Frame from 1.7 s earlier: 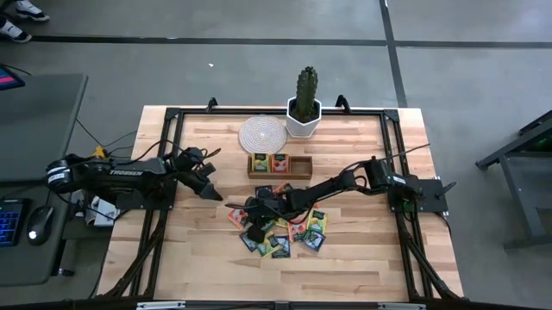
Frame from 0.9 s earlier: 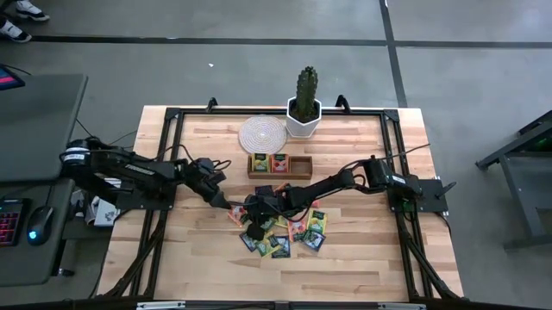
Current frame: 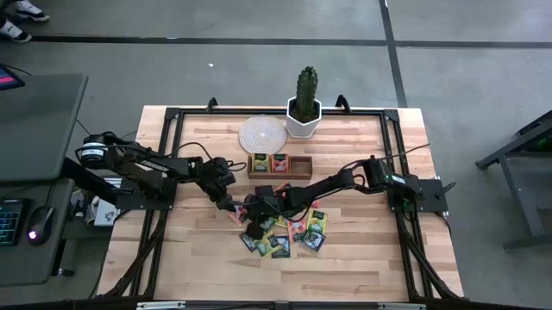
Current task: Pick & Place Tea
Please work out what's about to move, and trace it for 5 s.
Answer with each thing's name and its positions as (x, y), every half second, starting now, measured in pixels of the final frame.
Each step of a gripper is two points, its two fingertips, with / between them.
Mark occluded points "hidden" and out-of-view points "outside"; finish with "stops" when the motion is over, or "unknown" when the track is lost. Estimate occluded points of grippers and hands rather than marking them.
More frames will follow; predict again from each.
red tea bag: (239, 214) (239, 214) (239, 213) (239, 202) (236, 182) (227, 164) (218, 147) (216, 139) (219, 139) (222, 139) (240, 143)
robot's left gripper: (230, 209)/(233, 213) (231, 210)/(233, 212) (233, 209)/(233, 209) (234, 203)/(234, 203) (229, 172)/(229, 172) (209, 146)/(209, 146) (208, 142)/(208, 142) (213, 141)/(213, 141) (219, 141)/(219, 141) (218, 139)/(218, 141) (217, 133)/(216, 146)
robot's right gripper: (245, 216)/(245, 216) (244, 215)/(244, 215) (243, 214)/(243, 214) (240, 205)/(240, 205) (243, 184)/(243, 184) (233, 157)/(234, 156) (227, 144)/(231, 134) (227, 146)/(231, 136) (229, 144)/(231, 140) (231, 140)/(231, 140) (243, 144)/(243, 144)

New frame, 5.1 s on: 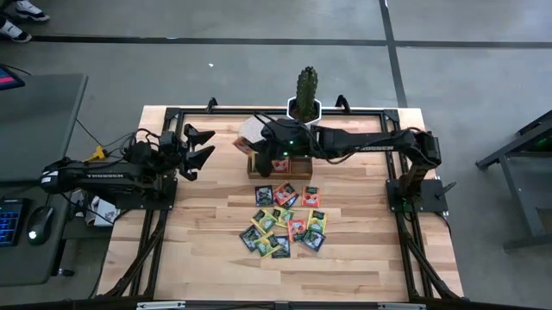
red tea bag: (244, 145) (276, 157) (280, 162) stops
robot's left gripper: (215, 132)/(214, 147) (216, 135)/(215, 149) (217, 136)/(216, 149) (218, 136)/(217, 150) (218, 138)/(217, 151) (232, 168)/(231, 175) (237, 183)/(237, 183) (247, 189)/(247, 189) (268, 199)/(268, 199) (275, 192)/(275, 192) (282, 199)/(282, 199)
robot's right gripper: (251, 146)/(251, 146) (280, 154)/(280, 154) (284, 159)/(284, 159) (284, 161)/(284, 161) (282, 160)/(283, 157) (284, 169)/(287, 164) (292, 181)/(294, 177) (288, 192)/(292, 189) (290, 194)/(294, 193) (297, 195)/(301, 193) (297, 194)/(301, 193)

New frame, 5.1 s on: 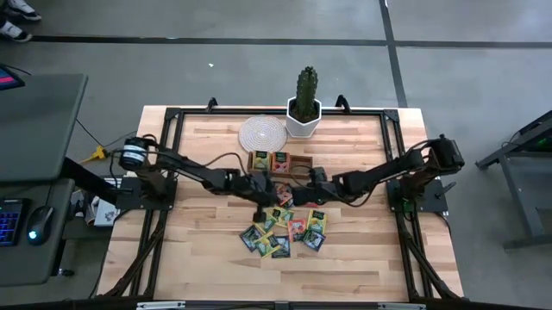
red tea bag: (284, 194) (284, 194) (285, 194) (285, 193) (285, 192) (284, 192) (284, 191) (282, 192) (277, 193) (273, 195) (270, 197)
robot's left gripper: (281, 202)/(281, 202) (281, 196)/(281, 196) (283, 198)/(283, 198) (281, 199)/(281, 199) (280, 200)/(280, 200) (280, 200)/(280, 200) (280, 201)/(280, 201) (280, 202)/(280, 202) (275, 205)/(275, 205) (273, 196)/(273, 196) (265, 197)/(265, 197)
robot's right gripper: (297, 193)/(301, 192) (296, 194)/(301, 194) (296, 195)/(300, 195) (294, 199)/(300, 199) (287, 195)/(296, 195) (286, 194)/(294, 195) (288, 193)/(291, 193) (289, 194)/(290, 194) (289, 194)/(289, 194) (288, 192)/(288, 192) (279, 189)/(281, 189)

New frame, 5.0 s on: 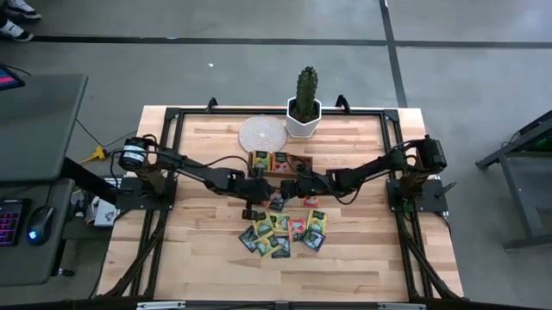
red tea bag: (270, 197) (274, 199) (279, 205) (277, 206) (276, 206) (275, 207) (274, 205) (278, 192) (284, 166) (284, 152) (280, 160)
dark blue tea bag: (278, 201) (282, 203) (287, 209) stops
robot's left gripper: (265, 197)/(265, 197) (270, 199)/(270, 199) (272, 207)/(272, 207) (273, 207)/(273, 207) (273, 209)/(273, 209) (272, 211)/(272, 211) (267, 198)/(267, 198) (254, 192)/(254, 193) (251, 194)/(251, 194) (252, 193)/(252, 193) (245, 174)/(245, 174)
robot's right gripper: (279, 189)/(281, 189) (278, 193)/(282, 192) (281, 196)/(289, 195) (280, 203)/(286, 202) (279, 201)/(283, 200) (281, 200)/(281, 200) (280, 199)/(280, 199) (280, 189)/(280, 189) (292, 160)/(292, 160) (286, 145)/(286, 145) (281, 153)/(281, 153)

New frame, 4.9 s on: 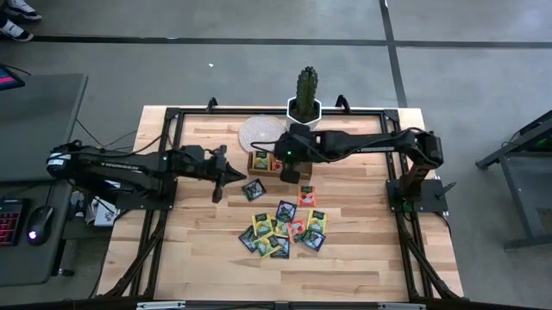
robot's left gripper: (246, 177)/(246, 177) (243, 171)/(243, 171) (243, 173)/(243, 173) (242, 174)/(242, 174) (241, 176)/(241, 176) (238, 179)/(238, 179) (233, 188)/(233, 188) (232, 187)/(232, 187) stops
robot's right gripper: (281, 153)/(281, 153) (278, 152)/(278, 152) (279, 154)/(279, 154) (281, 159)/(281, 159) (279, 165)/(280, 162) (277, 164)/(280, 156) (266, 174)/(266, 173) (259, 188)/(259, 188) (258, 189)/(258, 189) stops

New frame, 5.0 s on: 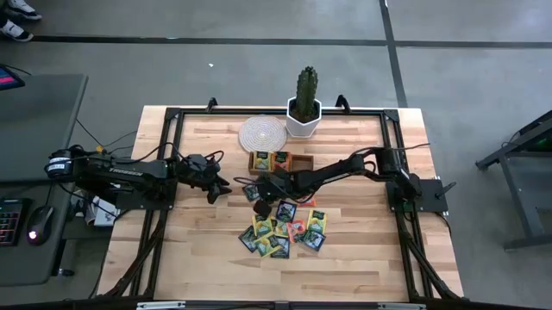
dark blue tea bag: (254, 190) (254, 190) (254, 190) (254, 190) (249, 193) (244, 194) stops
robot's right gripper: (259, 193)/(259, 193) (258, 186)/(258, 186) (259, 194)/(259, 194) (261, 188)/(261, 188) (260, 192)/(260, 192) (252, 195)/(252, 195) (250, 194)/(250, 194) (248, 191)/(248, 191) (245, 191)/(245, 191) stops

